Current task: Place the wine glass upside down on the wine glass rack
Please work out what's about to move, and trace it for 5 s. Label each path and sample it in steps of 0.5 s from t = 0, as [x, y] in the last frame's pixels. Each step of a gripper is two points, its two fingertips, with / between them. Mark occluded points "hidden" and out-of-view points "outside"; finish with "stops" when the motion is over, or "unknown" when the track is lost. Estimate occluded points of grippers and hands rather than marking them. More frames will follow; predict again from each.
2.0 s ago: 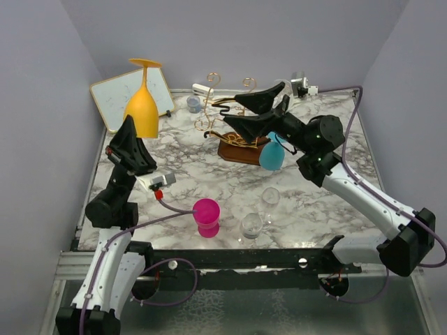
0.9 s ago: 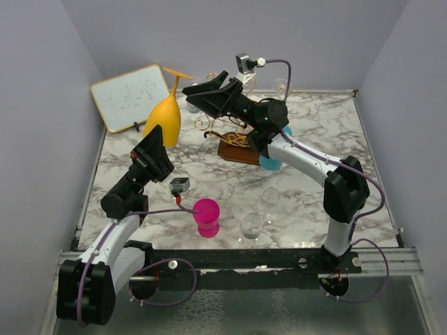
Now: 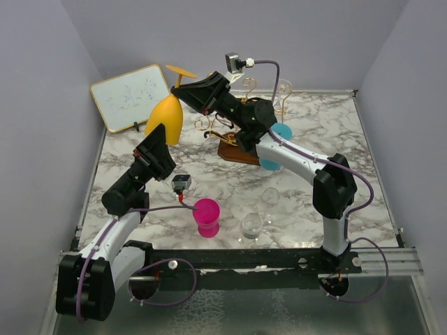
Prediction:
yellow wine glass: [168, 112] [184, 118] [216, 126] [229, 145] [230, 154] [230, 153] [232, 147] [239, 142] [245, 142] [252, 143] [258, 144]
gold wire rack with wooden base: [242, 126] [242, 126] [242, 126] [242, 126] [242, 126] [242, 126] [242, 126] [244, 123] [246, 123] [248, 123] [251, 123]
blue wine glass: [275, 149] [275, 149] [275, 149] [275, 149] [275, 149] [275, 149] [275, 149] [280, 142] [286, 139] [291, 136] [296, 133]
clear stemmed glass: [279, 99] [279, 99] [279, 99] [279, 99] [279, 99] [279, 99] [279, 99] [279, 95] [277, 93] [275, 92] [274, 90]
robot's left gripper: [166, 124]/[166, 124] [162, 127]/[169, 120] [151, 117]/[162, 117] [139, 87]/[163, 108] [176, 113]/[192, 125] [176, 105]/[194, 116] [191, 110]/[198, 113] [193, 110]/[200, 114] [195, 117]/[201, 120] [194, 118]/[201, 122] [191, 120]/[198, 124]
robot's right gripper: [171, 92]/[171, 91] [183, 85]/[183, 83] [225, 97]/[227, 95] [227, 135]/[229, 133] [227, 143]/[229, 141] [227, 142]/[229, 140] [231, 137]/[234, 135] [240, 131]/[242, 130] [250, 129]/[253, 128] [256, 128]/[259, 128] [261, 132]/[263, 132]

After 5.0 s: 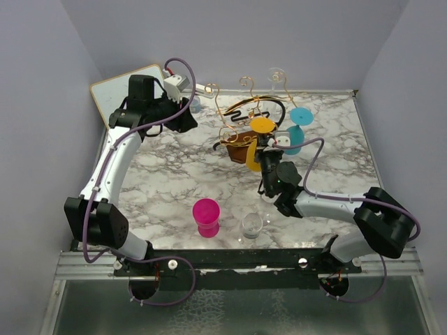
yellow wine glass: [258, 144] [264, 141] [269, 138] [271, 140] [276, 143] [273, 146] [274, 150] [266, 148] stops
robot's left gripper: [191, 120]/[198, 124] [190, 120]/[197, 124] [190, 121]/[196, 125] [190, 122]/[197, 126] [190, 122]/[197, 126] [190, 122]/[196, 126] [190, 122]/[197, 126] [190, 124]/[196, 128] [189, 126]/[196, 130] [182, 131]/[192, 137] [197, 141]/[204, 152]
robot's right gripper: [261, 132]/[263, 132] [268, 129]/[271, 129] [272, 126]/[274, 126] [275, 128]/[278, 128] [278, 131]/[281, 131] [273, 134]/[276, 134] [275, 137]/[278, 137] [267, 138]/[270, 137] [263, 139]/[275, 135] [263, 152]/[287, 142] [277, 141]/[304, 129]

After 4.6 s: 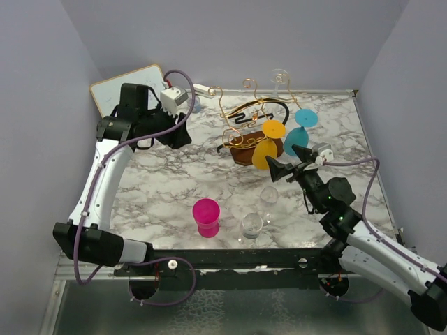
clear champagne flute: [269, 202] [269, 202] [269, 202] [269, 202] [269, 202] [269, 202] [268, 200] [269, 191] [276, 148] [261, 122] [241, 74]
robot's left gripper: [182, 133]/[192, 140] [200, 142]/[207, 153] [198, 150]/[206, 161] [177, 142]/[188, 150] [169, 147]/[181, 154] [169, 148]/[181, 155] [169, 148]/[181, 155] [170, 148]/[182, 155] [176, 142]/[186, 150] [172, 107]/[185, 116] [176, 73]/[183, 77]
robot's right gripper: [267, 155]/[292, 144] [273, 127]/[302, 115] [267, 141]/[290, 127] [280, 199]/[297, 193] [276, 197]/[295, 190] [271, 191]/[285, 186] [272, 193]/[280, 190] [282, 181]/[284, 180] [306, 143]/[308, 142] [295, 115]/[297, 113] [269, 85]/[272, 83]

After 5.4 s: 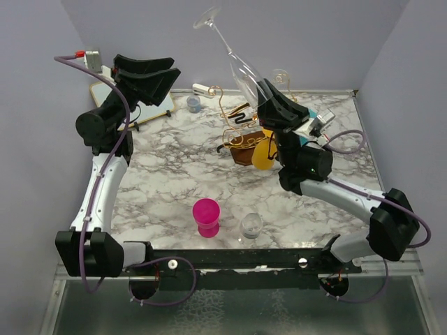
clear champagne flute: [237, 64] [224, 58] [210, 54] [199, 62] [198, 63] [196, 60] [192, 64] [196, 61] stops
robot's left gripper: [172, 58]/[177, 67] [171, 56]/[175, 72] [179, 51]/[180, 66] [190, 50]/[189, 64] [188, 50]/[188, 53] [188, 45]/[187, 48] [188, 44]/[187, 47] [186, 37]/[185, 53] [184, 41]/[184, 47] [186, 41]/[186, 47] [188, 42]/[188, 48]
robot's right gripper: [262, 80]/[264, 79] [238, 79]/[238, 79] [223, 68]/[223, 67] [216, 78]/[215, 78] [214, 82]/[214, 81] [210, 81]/[209, 80] [208, 83]/[207, 83] [212, 80]/[211, 80] stops

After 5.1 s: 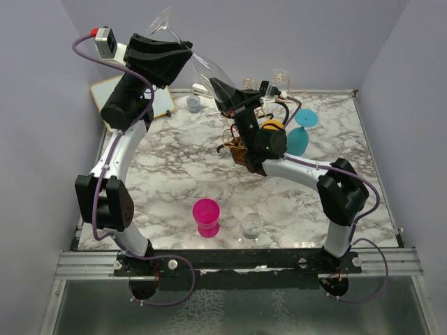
clear champagne flute: [197, 60] [197, 56] [194, 50] [184, 40] [179, 31] [177, 51] [184, 84] [191, 96] [199, 112] [199, 119] [190, 112]
robot's left gripper: [189, 42]/[188, 48] [191, 44]/[191, 44] [190, 37]/[190, 38] [179, 25]/[179, 25] [175, 11]/[176, 11] [177, 36]/[178, 37] [186, 73]/[187, 73] [194, 85]/[195, 86] [204, 103]/[204, 103] [208, 109]/[209, 110] [203, 110]/[203, 110]
robot's right gripper: [214, 78]/[213, 78] [213, 77]/[212, 77] [218, 79]/[210, 75] [219, 87]/[212, 85] [239, 97]/[230, 84] [222, 100]/[228, 81] [243, 99]/[263, 80] [238, 100]/[260, 88] [242, 105]/[264, 93] [251, 107]/[272, 95] [265, 92]/[292, 86]

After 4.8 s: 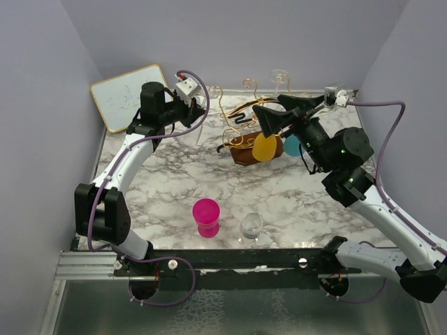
yellow wine glass: [267, 138] [267, 138] [267, 138] [267, 138] [267, 138] [270, 139] [278, 142] [281, 142] stops
clear champagne flute: [196, 119] [180, 97] [193, 92] [203, 88] [214, 96] [214, 104] [211, 118] [212, 122] [216, 120] [223, 115] [228, 118]
clear stemmed glass: [277, 91] [277, 91] [277, 91] [277, 91] [277, 91] [275, 93] [267, 96] [261, 98] stops
robot's left gripper: [205, 109]/[205, 110] [181, 88]/[182, 88] [197, 86]/[198, 87] [206, 81]/[206, 82] [218, 92]/[218, 92] [219, 99]/[219, 100] [217, 111]/[217, 112] [219, 121]/[220, 122] [223, 113]/[223, 114] [227, 112]/[227, 112] [230, 114]/[230, 114]
robot's right gripper: [256, 103]/[280, 94] [296, 74]/[325, 76] [286, 75]/[313, 75] [300, 74]/[323, 76] [296, 93]/[319, 97] [295, 103]/[317, 106] [296, 100]/[319, 103] [296, 101]/[318, 104] [296, 99]/[319, 102] stops

